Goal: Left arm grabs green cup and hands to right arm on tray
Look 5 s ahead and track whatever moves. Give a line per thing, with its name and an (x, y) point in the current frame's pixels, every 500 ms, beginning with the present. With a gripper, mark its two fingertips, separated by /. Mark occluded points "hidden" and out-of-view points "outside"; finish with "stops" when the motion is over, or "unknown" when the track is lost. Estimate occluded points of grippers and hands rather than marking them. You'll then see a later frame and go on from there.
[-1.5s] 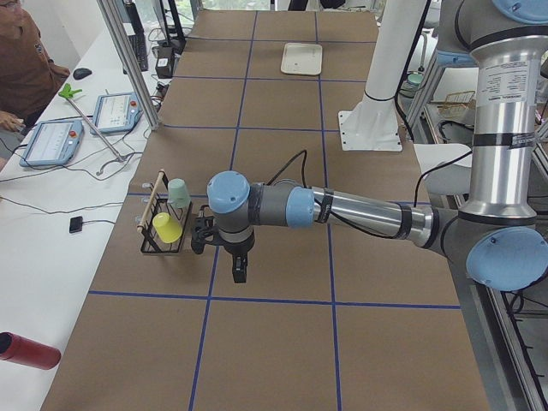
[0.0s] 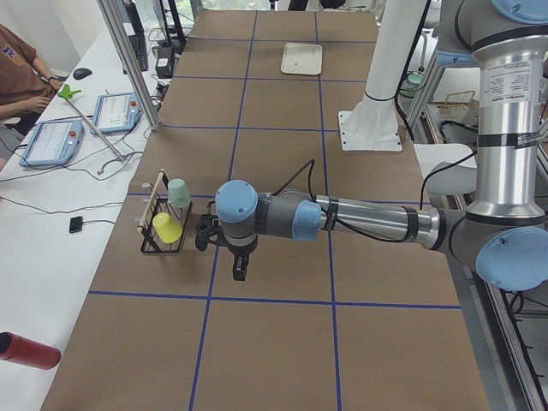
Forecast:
robot's left gripper: (242, 274)/(247, 244) (232, 250)/(238, 222) (208, 216)/(215, 192) (197, 191)/(205, 172) (191, 180)/(199, 166) (180, 183)/(190, 170) (168, 187)/(179, 174) (167, 187)/(178, 174) (170, 190)/(180, 178) (173, 195)/(183, 183) (178, 195)/(185, 186)
robot's right gripper: (273, 11)/(277, 4) (271, 13)/(274, 7) (271, 17)/(272, 11) (271, 21)/(271, 15) (269, 22)/(269, 16) (267, 24)/(266, 17) stops

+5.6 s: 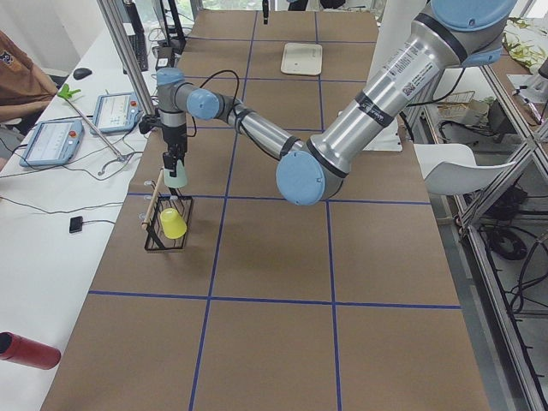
pale green cup: (175, 174) (198, 143) (221, 112) (238, 89) hidden hidden (273, 38) (278, 35) (283, 32) (286, 30) (287, 30)
robot's left gripper: (174, 176)/(181, 167) (188, 149)/(194, 140) (225, 116)/(227, 103) (246, 88)/(244, 73) (255, 67)/(251, 51) (263, 60)/(256, 45) (276, 50)/(268, 35) (278, 46)/(270, 31) (284, 43)/(276, 28) (289, 41)/(281, 27) (290, 42)/(281, 28)
robot's right gripper: (265, 26)/(265, 19) (261, 29)/(261, 23) (253, 39)/(254, 33) (250, 51)/(251, 47) (252, 49)/(255, 53) (261, 37)/(265, 49) (270, 35)/(274, 53) (278, 35)/(283, 55) (282, 34)/(286, 55) (283, 35)/(287, 54) (285, 38)/(287, 51)

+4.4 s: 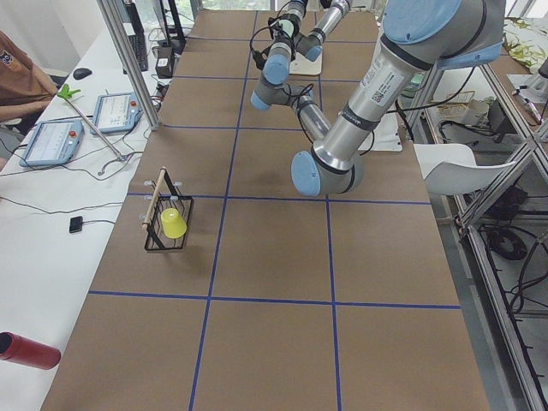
pale green cup: (286, 30) (287, 30) (287, 31) (286, 34) (283, 39) (280, 42) (274, 40) (284, 43) (293, 46) (297, 49) (302, 51)
robot's left gripper: (289, 41)/(281, 26) (290, 42)/(281, 27) (290, 44)/(281, 27) (291, 45)/(279, 24) (279, 53)/(268, 32) (269, 58)/(258, 37) stops
robot's right gripper: (283, 35)/(287, 54) (284, 38)/(287, 51) (286, 42)/(287, 47) (287, 44)/(287, 44) (288, 48)/(288, 48) (278, 50)/(278, 50) (276, 44)/(276, 44) (285, 44)/(285, 44) (295, 44)/(296, 44) (302, 47)/(302, 47) (302, 47)/(303, 46)

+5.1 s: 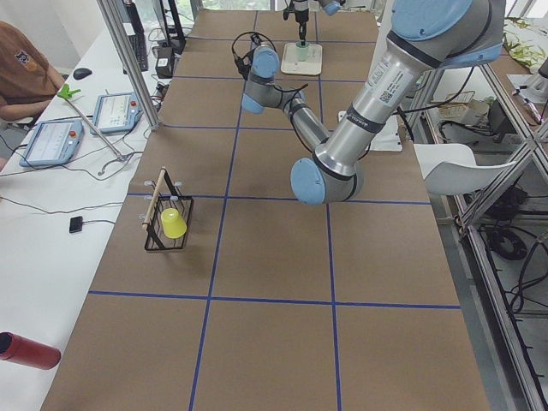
robot's left gripper: (268, 61)/(256, 39) (258, 66)/(247, 43) (230, 116)/(224, 90) (208, 190)/(208, 160) (195, 223)/(193, 192) (171, 251)/(175, 220) (181, 279)/(191, 249) (217, 282)/(226, 253) (250, 282)/(255, 252) stops
robot's right gripper: (302, 47)/(303, 46) (297, 39)/(298, 34) (285, 21)/(286, 17) (265, 10)/(266, 3) (261, 6)/outside (260, 4)/outside (261, 4)/outside (263, 4)/outside (267, 7)/outside (272, 10)/(273, 3) (274, 11)/(274, 3)

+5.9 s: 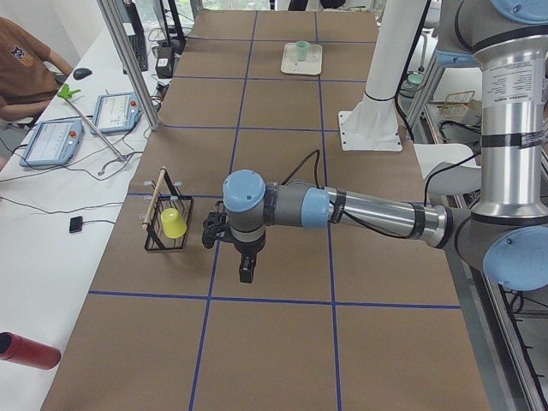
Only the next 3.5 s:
robot's left gripper: (249, 278)/(255, 249) (248, 277)/(254, 248) (249, 278)/(255, 248) (244, 275)/(252, 245) (243, 271)/(250, 242) (241, 267)/(250, 239) (238, 265)/(248, 237) (237, 262)/(247, 233)

